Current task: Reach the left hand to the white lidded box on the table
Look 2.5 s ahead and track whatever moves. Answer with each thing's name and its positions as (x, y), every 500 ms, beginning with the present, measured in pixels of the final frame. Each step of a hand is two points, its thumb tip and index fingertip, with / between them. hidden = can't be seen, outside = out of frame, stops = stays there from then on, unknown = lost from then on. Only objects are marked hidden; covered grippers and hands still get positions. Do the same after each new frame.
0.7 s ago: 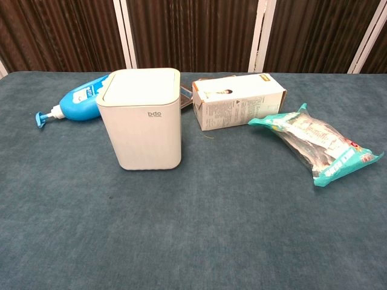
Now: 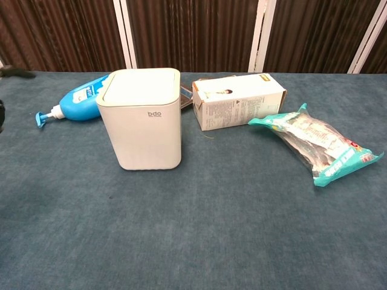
white lidded box: (143, 117) (143, 117) (143, 117) (143, 117) (143, 107) (143, 98)
left robot hand: (2, 128)/(34, 76) (61, 118)/(92, 71) (106, 126)/(135, 82) (113, 144)/(143, 97) (64, 128)/(96, 72) outside

